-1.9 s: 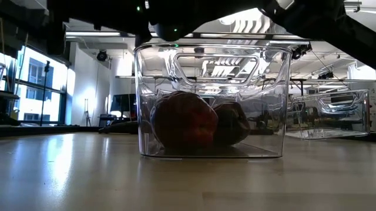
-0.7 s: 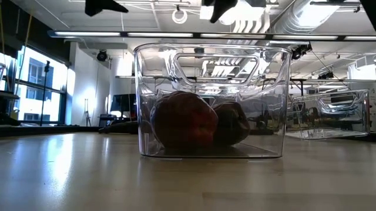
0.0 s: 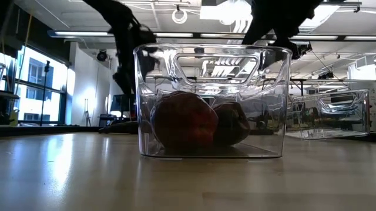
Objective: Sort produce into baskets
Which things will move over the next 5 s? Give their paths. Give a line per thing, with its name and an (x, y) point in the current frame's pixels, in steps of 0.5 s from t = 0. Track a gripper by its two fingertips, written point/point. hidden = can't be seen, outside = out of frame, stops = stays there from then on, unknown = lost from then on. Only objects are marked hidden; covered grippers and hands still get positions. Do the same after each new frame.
robot's left gripper: (129, 98)/(137, 96) (134, 116)/(142, 119) (143, 107)/(151, 109) (134, 117)/(141, 119) (136, 115)/(142, 118) (146, 114)/(146, 114) (133, 120)/(133, 120) (132, 116)/(132, 116) (128, 121)/(128, 121) (127, 127)/(127, 127) (146, 107)/(146, 107)
robot's right gripper: (241, 51)/(254, 70) (238, 62)/(250, 77) stops

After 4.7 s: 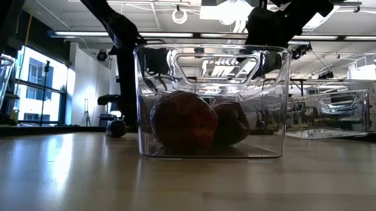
long dark vegetable: (116, 128) (117, 129) (117, 129) (117, 129) (113, 117) (151, 67) (191, 41) (227, 49) (264, 57) (278, 61) (275, 66)
robot's left gripper: (135, 130)/(135, 130) (136, 94)/(136, 94) (109, 102)/(120, 103) (107, 120)/(124, 118) (101, 133)/(118, 131) (153, 63)/(158, 59) (193, 51)/(197, 44) (254, 71)/(259, 65) (284, 68)/(291, 61) (280, 62)/(288, 56) (281, 73)/(289, 65)
robot's right gripper: (237, 62)/(247, 78) (238, 63)/(248, 78) (239, 64)/(247, 78) (239, 64)/(247, 78) (238, 63)/(247, 78) (222, 4)/(231, 28) outside outside outside outside outside

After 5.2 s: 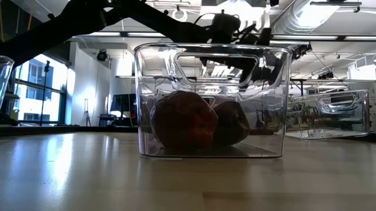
long dark vegetable: (274, 69) (244, 53) (215, 38) (214, 31) (213, 27) (213, 27) (212, 28) (212, 29) (215, 37) (230, 39) (261, 60)
clear plastic bin: (325, 114) (325, 114) (325, 114) (325, 114) (322, 115) (315, 117) (311, 117) (307, 117) (316, 117) stops
robot's left gripper: (282, 74)/(288, 66) (230, 69)/(235, 64) (218, 43)/(222, 37) (219, 31)/(223, 26) (218, 27)/(222, 21) (218, 27)/(222, 21) (217, 30)/(221, 24) (218, 27)/(222, 22) (220, 38)/(224, 32) (232, 44)/(236, 37) (277, 61)/(282, 52)
robot's right gripper: outside outside/(259, 21) (305, 66)/(313, 66) (294, 107)/(294, 107) (283, 113)/(283, 113) (273, 113)/(273, 113) (280, 108)/(280, 108) (333, 95)/(333, 95) (348, 95)/(348, 95) (320, 53)/(320, 53) (318, 34)/(318, 34)

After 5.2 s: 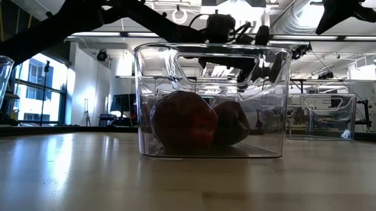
long dark vegetable: (274, 68) (273, 67) (273, 74) (287, 86) (309, 130) stops
robot's left gripper: (280, 70)/(286, 61) (275, 68)/(281, 60) (278, 75)/(285, 67) (277, 78)/(289, 71) (266, 68)/(282, 59) (219, 55)/(229, 50) (170, 47)/(179, 37) (139, 19)/(149, 2) (129, 2)/outside outside outside
robot's right gripper: (317, 34)/(317, 34) (315, 33)/(315, 33) (308, 38)/(308, 38) (296, 34)/(296, 34) (296, 33)/(296, 33) (293, 32)/(293, 32) (298, 28)/(298, 28) outside outside outside outside

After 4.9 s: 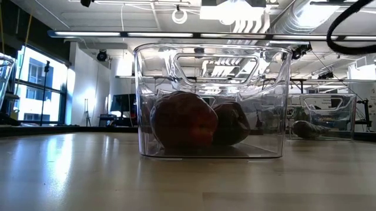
long dark vegetable: (309, 130) (308, 128) (303, 128) (298, 128) (302, 128) (307, 128) stops
robot's left gripper: outside outside outside outside outside outside (111, 6)/(109, 0) (95, 23)/(95, 23) (93, 21)/(93, 21) (93, 26)/(93, 26) (94, 32)/(94, 32)
robot's right gripper: outside (326, 32)/(336, 39) (300, 47)/(316, 51) (279, 32)/(291, 42) (271, 37)/(282, 46) (287, 30)/(295, 40) (304, 36)/(305, 37) (291, 15)/(291, 15) (310, 10)/(310, 10) (323, 23)/(323, 23) (319, 34)/(319, 34)

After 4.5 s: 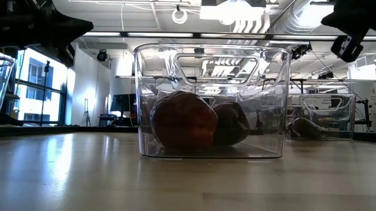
robot's left gripper: (93, 26)/(93, 26) (94, 32)/(94, 32) (94, 32)/(94, 32) (94, 32)/(94, 32) (94, 32)/(94, 32) (91, 46)/(91, 46) stops
robot's right gripper: (323, 23)/(323, 23) (319, 34)/(319, 34) (308, 41)/(308, 41) (309, 49)/(309, 49) stops

